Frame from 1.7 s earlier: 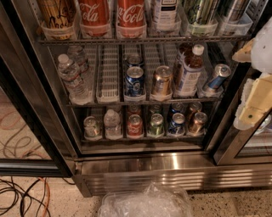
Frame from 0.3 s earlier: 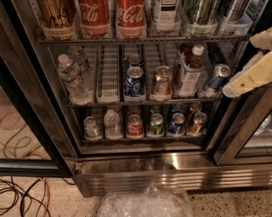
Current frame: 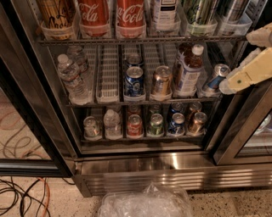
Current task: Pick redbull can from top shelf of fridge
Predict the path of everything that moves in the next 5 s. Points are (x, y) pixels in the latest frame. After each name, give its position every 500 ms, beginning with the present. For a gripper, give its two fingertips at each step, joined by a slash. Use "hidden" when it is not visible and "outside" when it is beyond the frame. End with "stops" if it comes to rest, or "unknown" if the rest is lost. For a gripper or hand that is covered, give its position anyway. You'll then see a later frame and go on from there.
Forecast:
robot gripper with yellow fingers: (222, 88)/(248, 38) (216, 83)/(246, 36) (209, 78)/(242, 33) (201, 70)/(238, 29) (193, 60)/(240, 23) (188, 51)/(241, 18) (188, 42)/(242, 19) (188, 36)/(242, 19) (193, 29)/(247, 16) (198, 22)/(250, 13) (196, 25)/(249, 14)

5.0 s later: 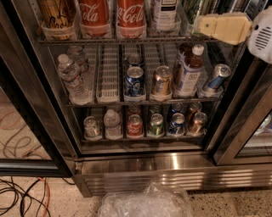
robot gripper with yellow fingers: (196, 25)/(249, 14) (200, 22)/(249, 13) (204, 19)/(249, 11) (208, 15)/(250, 7) (214, 12)/(249, 6) (218, 12)/(248, 6) (221, 12)/(249, 6) (222, 12)/(250, 7) (221, 12)/(249, 7) (218, 13)/(248, 9) (218, 14)/(246, 10)

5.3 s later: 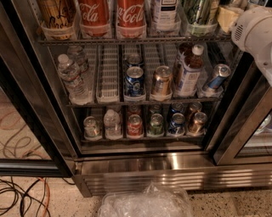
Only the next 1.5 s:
silver and blue Red Bull can: (234, 13) (236, 8) (236, 2) (239, 4)
robot gripper with yellow fingers: (218, 14)/(244, 11) (221, 7)/(247, 4) (233, 0)/(256, 0) (230, 0)/(256, 0)

